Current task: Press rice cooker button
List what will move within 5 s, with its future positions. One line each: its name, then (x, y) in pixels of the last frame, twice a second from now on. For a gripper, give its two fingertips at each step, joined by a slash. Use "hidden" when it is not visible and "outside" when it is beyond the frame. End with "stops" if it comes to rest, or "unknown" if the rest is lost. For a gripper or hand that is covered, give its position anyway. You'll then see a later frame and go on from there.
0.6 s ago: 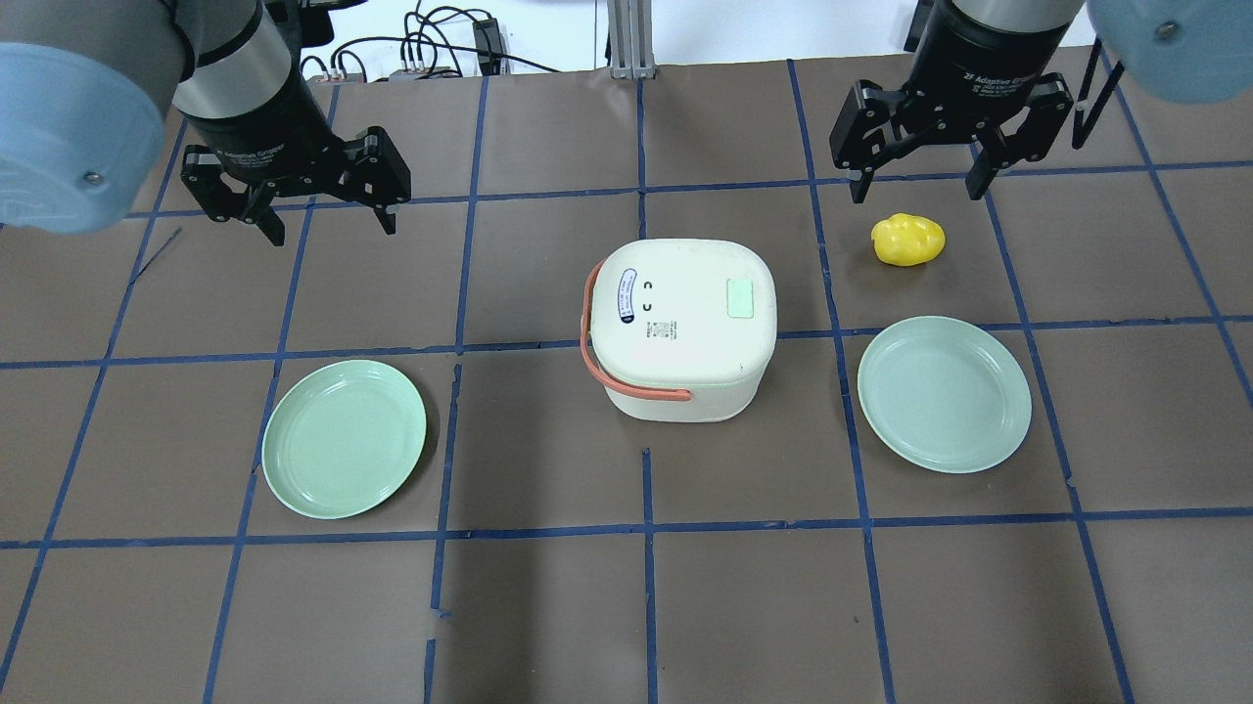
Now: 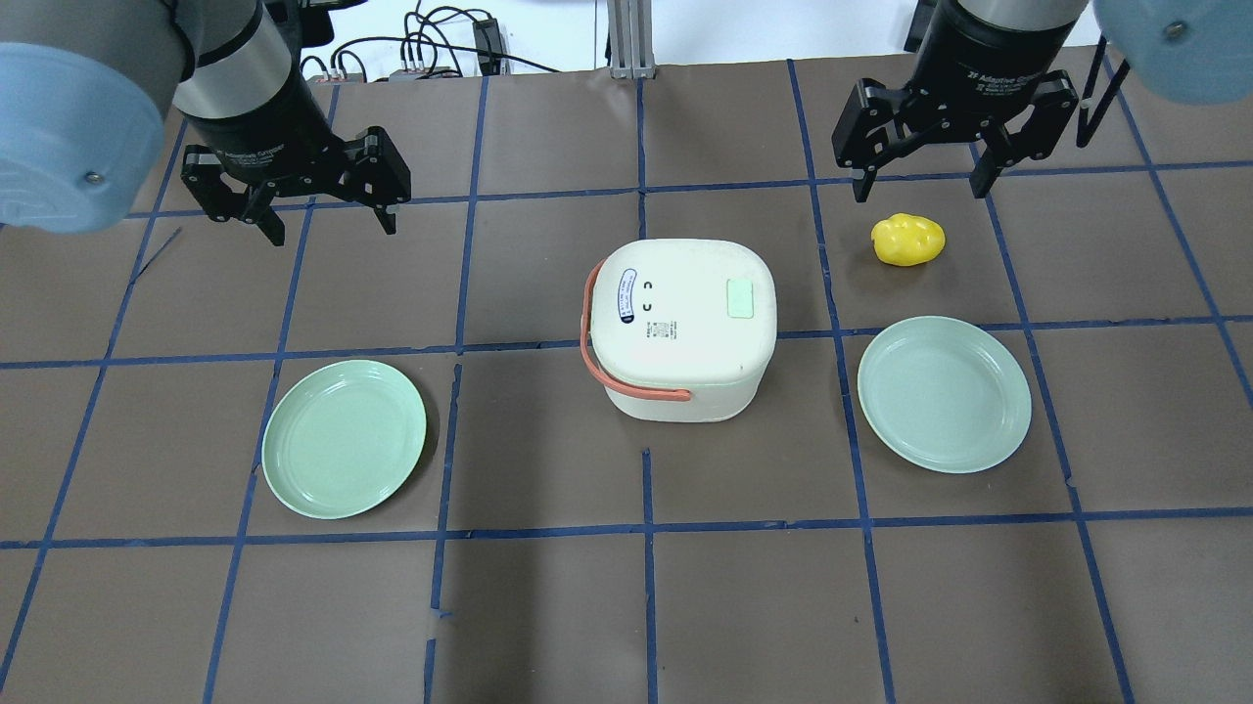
robot's right gripper: (862, 194)/(971, 190) (867, 189)/(975, 181) (857, 199)/(964, 196) (809, 235)/(863, 236) (760, 248)/(769, 248) (751, 268)/(759, 269) (745, 278)/(753, 280) (745, 285)/(752, 286) (742, 285)/(747, 286) stops

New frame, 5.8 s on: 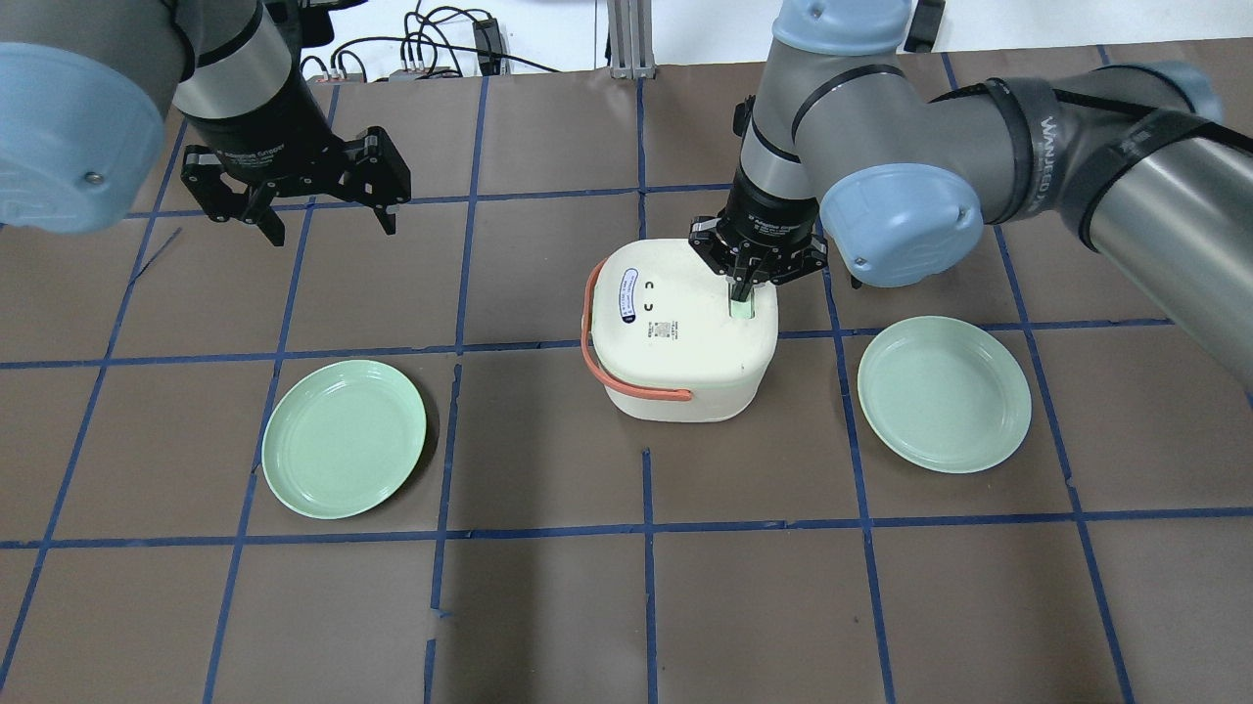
white rice cooker lid: (683, 311) (683, 304) (656, 286) (599, 258) stops
robot's right gripper: (740, 292)/(744, 293) (738, 275)/(747, 277) (768, 225)/(788, 227) (892, 171)/(932, 172) (904, 171)/(1002, 172) (889, 170)/(1000, 171) (886, 171)/(996, 172) (872, 175)/(983, 175) stops

